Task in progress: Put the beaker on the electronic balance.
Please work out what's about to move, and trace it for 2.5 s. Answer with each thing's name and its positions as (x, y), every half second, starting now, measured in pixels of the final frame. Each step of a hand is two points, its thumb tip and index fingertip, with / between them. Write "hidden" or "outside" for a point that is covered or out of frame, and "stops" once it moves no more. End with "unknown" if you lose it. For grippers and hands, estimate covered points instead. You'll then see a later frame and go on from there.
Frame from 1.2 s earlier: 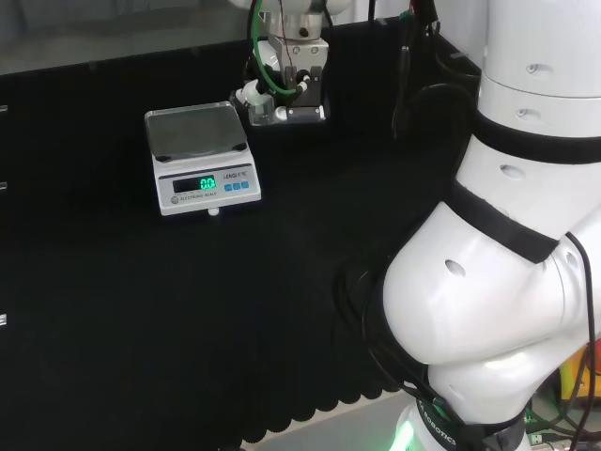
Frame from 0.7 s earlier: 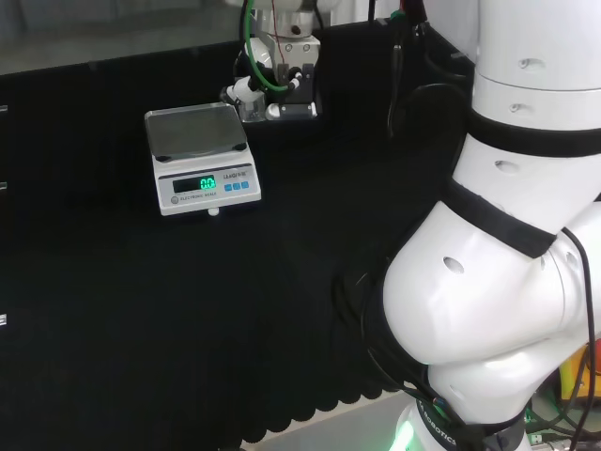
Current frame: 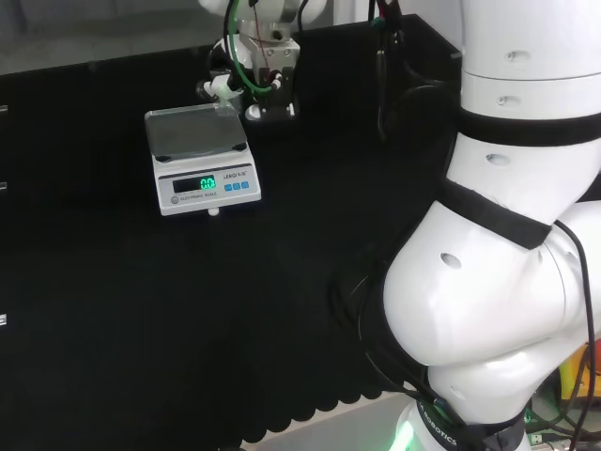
clear glass beaker: (225, 98) (204, 101) (191, 117) (185, 125) (185, 120) (188, 116)
five-fingered robot hand: (200, 90)/(212, 66) (178, 94)/(191, 69) (166, 108)/(176, 83) (161, 117)/(170, 92) (166, 124)/(167, 85) (165, 116)/(168, 60)

